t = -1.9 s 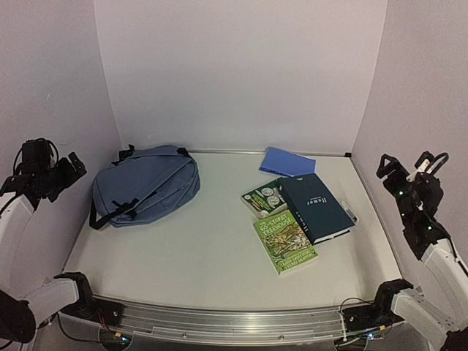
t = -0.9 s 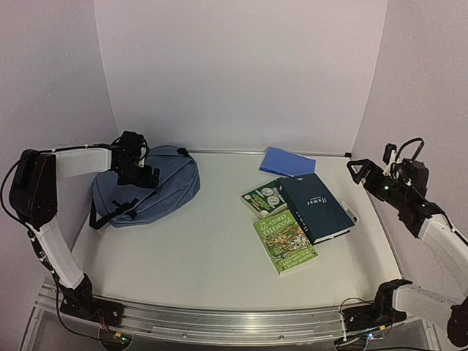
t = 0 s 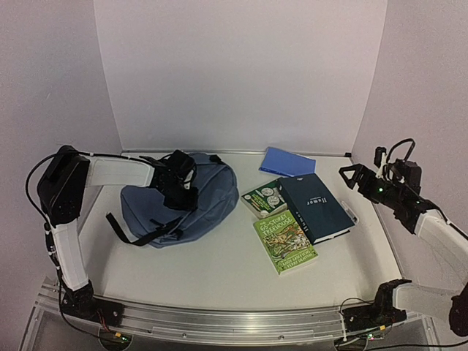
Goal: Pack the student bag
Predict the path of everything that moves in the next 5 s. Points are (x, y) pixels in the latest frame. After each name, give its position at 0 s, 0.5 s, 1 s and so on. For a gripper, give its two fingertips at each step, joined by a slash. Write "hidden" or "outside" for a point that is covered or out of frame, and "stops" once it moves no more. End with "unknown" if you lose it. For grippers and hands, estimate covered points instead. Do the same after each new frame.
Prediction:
blue-grey backpack: (179, 200) (187, 205) (187, 205) (187, 205) (186, 205) (185, 206) (185, 214) (187, 218) stops
robot's left gripper: (191, 209)/(193, 209) (201, 209)/(218, 205) (139, 212)/(159, 200) (127, 234)/(146, 219) (134, 232)/(145, 223) (137, 223)/(137, 222) (134, 220)/(135, 220) (131, 235)/(144, 222) (136, 255)/(150, 241) (141, 252)/(148, 244) (144, 249)/(146, 246)
robot's right gripper: (341, 171)/(358, 182) (304, 184)/(323, 192) (243, 205)/(259, 210) (204, 216)/(217, 221) (197, 222)/(206, 226) (199, 226)/(199, 227) (226, 246)/(227, 246) (227, 247)/(245, 247) (184, 236)/(203, 232) (164, 249)/(178, 244) (168, 248)/(173, 245)

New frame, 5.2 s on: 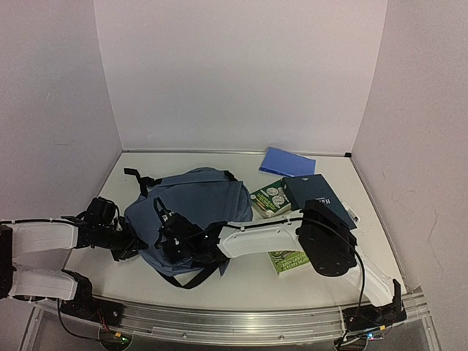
robot's right gripper: (172, 244)/(173, 244) (209, 221)/(209, 221) (193, 227)/(201, 226) (185, 236)/(194, 238) (190, 236)/(204, 242) (189, 240)/(204, 247) (182, 237)/(196, 243) (183, 241)/(195, 246) (179, 249)/(188, 253) (178, 252)/(186, 256) (177, 255)/(183, 257)

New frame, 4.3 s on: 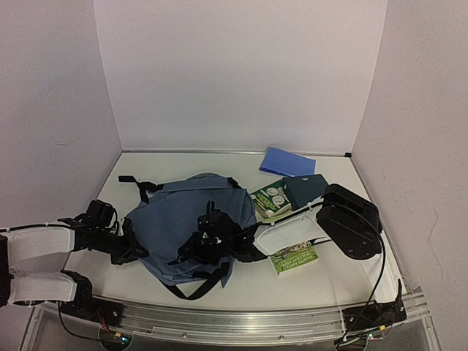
robot's right gripper: (180, 253)/(186, 255) (177, 253)/(185, 256) (175, 256)/(183, 257) (174, 258)/(182, 258) (180, 256)/(181, 256) (223, 234)/(224, 234) (222, 227)/(232, 227) (198, 238)/(212, 241) (195, 239)/(206, 241) (197, 241)/(202, 242) (210, 239)/(210, 239)

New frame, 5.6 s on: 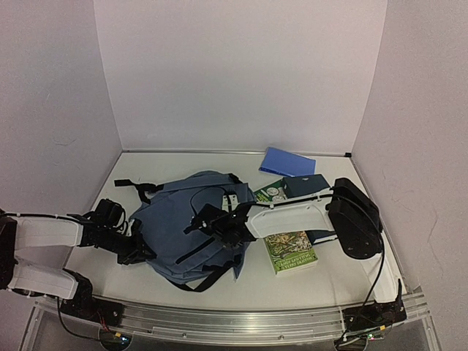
robot's left gripper: (153, 257)/(154, 256) (157, 259)/(160, 257) (147, 242)/(160, 236) (168, 233)/(177, 227) (185, 232)/(190, 229) (188, 231)/(192, 228) (188, 231)/(193, 227) (174, 227)/(187, 223) (158, 234)/(178, 235) (175, 233)/(198, 240) (179, 230)/(203, 241)
robot's right gripper: (236, 224)/(236, 224) (242, 214)/(243, 214) (227, 219)/(228, 220) (209, 230)/(210, 230) (199, 244)/(199, 244) (180, 257)/(181, 257) (164, 265)/(167, 264) (220, 236)/(246, 241) (233, 243)/(234, 243) (240, 231)/(241, 230) (239, 231)/(240, 231)

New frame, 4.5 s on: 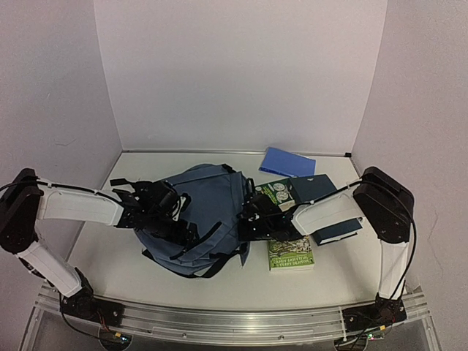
blue-grey backpack: (195, 221) (194, 221) (193, 222) (192, 222) (188, 222) (188, 226) (188, 226) (187, 225) (185, 224) (182, 224) (181, 223)
robot's left gripper: (174, 233)/(197, 240) (180, 231)/(204, 241) (166, 220)/(188, 230) (178, 226)/(203, 238) (186, 240)/(209, 247) (187, 239)/(212, 238) (185, 241)/(205, 240) (183, 243)/(202, 242) (185, 232)/(209, 232) (183, 229)/(210, 230) (180, 225)/(206, 229)
robot's right gripper: (241, 230)/(242, 230) (239, 231)/(240, 231) (240, 232)/(241, 232) (240, 231)/(241, 231) (238, 216)/(239, 216) (235, 201)/(251, 203) (221, 224)/(233, 226) (216, 225)/(230, 226) (222, 225)/(223, 225) stops

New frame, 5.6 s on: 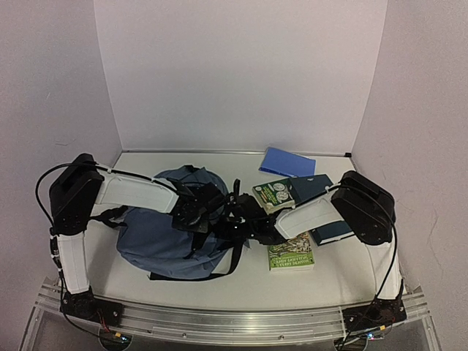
blue-grey backpack: (176, 225) (165, 221) (153, 217) (142, 211) (139, 211) (139, 212) (141, 210) (142, 212) (144, 214) (147, 216) (153, 217)
light green Treehouse book: (289, 242) (289, 242) (289, 242) (289, 242) (286, 243) (258, 255) (248, 260) stops
dark teal Humor book: (324, 209) (324, 209) (324, 209) (324, 209) (316, 208) (284, 213) (273, 216) stops
small white stapler: hidden hidden (354, 212) (354, 212) (347, 210) (332, 210) (326, 210) stops
beige wallet: hidden hidden hidden hidden hidden (308, 216) (308, 216) (307, 215) (306, 214) (309, 207) (322, 191)
robot's left gripper: (187, 224)/(192, 225) (185, 223)/(185, 223) (162, 208)/(162, 208) (140, 186)/(141, 186) (139, 190)/(139, 190) (140, 192)/(140, 192) (142, 191)/(142, 191) (143, 195)/(144, 195) (148, 197)/(148, 197) (153, 199)/(153, 199) (159, 203)/(160, 203)
robot's right gripper: (216, 228)/(216, 229) (210, 225)/(214, 226) (259, 176)/(285, 182) (328, 184)/(351, 195) (327, 195)/(347, 205) (288, 200)/(307, 206) (291, 187)/(312, 193) (310, 210)/(322, 214) (311, 216)/(321, 219) (312, 214)/(312, 215) (332, 192)/(332, 192)

